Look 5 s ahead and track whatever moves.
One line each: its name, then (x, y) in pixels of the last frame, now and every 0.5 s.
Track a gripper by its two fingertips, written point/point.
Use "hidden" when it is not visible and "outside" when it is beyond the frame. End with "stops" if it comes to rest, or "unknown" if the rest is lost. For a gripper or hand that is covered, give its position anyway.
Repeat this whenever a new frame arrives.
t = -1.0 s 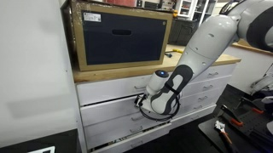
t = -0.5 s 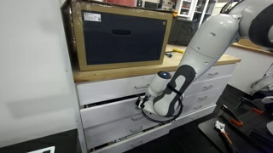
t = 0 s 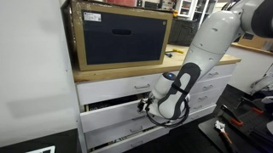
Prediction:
gripper: (152, 115)/(140, 111) (152, 115)/(140, 111) (152, 115)/(140, 111) (149, 115)/(137, 111) (139, 110)/(125, 106) (141, 94)/(128, 87) (145, 94)/(135, 83) (142, 98)/(135, 86) (131, 102)/(127, 88) (128, 109)/(126, 96) (134, 112)/(131, 99)

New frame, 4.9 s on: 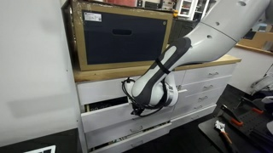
white drawer with metal handle: (136, 108) (136, 108) (136, 108) (136, 108) (137, 111) (139, 116) (140, 120) stops
gripper: (133, 113)/(130, 99) (137, 111)/(133, 98) (138, 111)/(133, 99) (142, 113)/(136, 102) (137, 118)/(131, 106) (134, 137)/(126, 123) (136, 144)/(125, 129) (128, 120)/(114, 108) (127, 96)/(113, 87) (136, 89)/(122, 80) (144, 90)/(132, 80)

